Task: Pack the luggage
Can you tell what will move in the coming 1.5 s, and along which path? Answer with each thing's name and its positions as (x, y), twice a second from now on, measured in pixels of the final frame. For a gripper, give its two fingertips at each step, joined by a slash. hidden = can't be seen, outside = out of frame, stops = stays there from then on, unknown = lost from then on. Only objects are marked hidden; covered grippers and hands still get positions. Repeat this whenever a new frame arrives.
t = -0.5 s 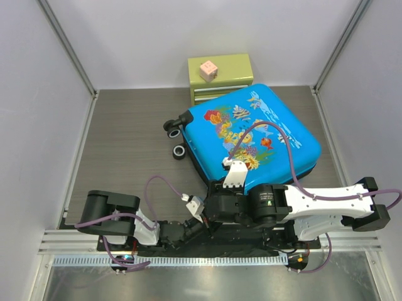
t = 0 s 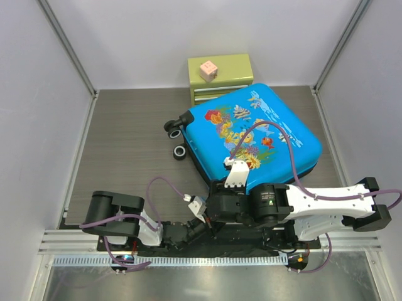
robot's left gripper: (232, 216)/(232, 216) (224, 223)/(230, 231) (196, 196)/(208, 203) (148, 174)/(164, 175)
robot's right gripper: (207, 201)/(225, 200) (206, 200)/(223, 200) (210, 199)/(233, 200) (231, 174)/(255, 175)

